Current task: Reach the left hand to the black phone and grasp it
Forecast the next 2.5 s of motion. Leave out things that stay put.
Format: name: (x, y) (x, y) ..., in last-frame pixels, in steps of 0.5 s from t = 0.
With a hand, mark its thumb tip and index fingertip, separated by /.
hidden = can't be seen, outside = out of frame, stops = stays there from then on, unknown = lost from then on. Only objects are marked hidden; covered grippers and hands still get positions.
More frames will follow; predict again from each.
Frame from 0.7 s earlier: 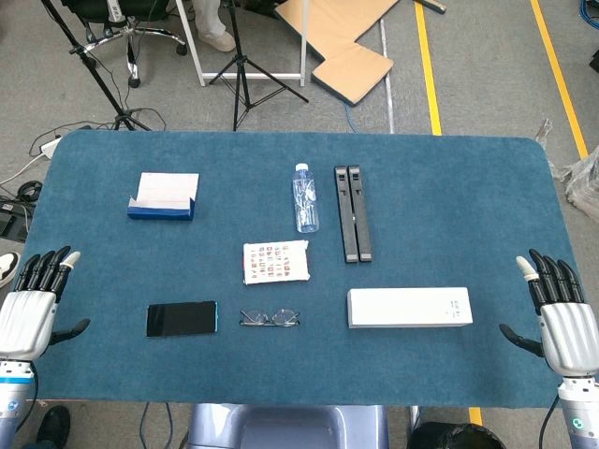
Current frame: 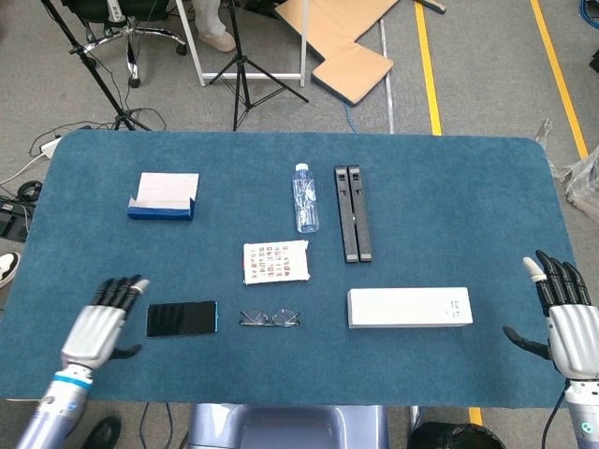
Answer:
black phone with teal back: (183, 318) (183, 318) (181, 315) (178, 316) (176, 333) (178, 335)
left robot hand: (139, 347)/(147, 282) (184, 342)/(194, 289) (184, 335)/(194, 288) (179, 336)/(191, 297) (175, 346)/(190, 319) (174, 337)/(192, 320)

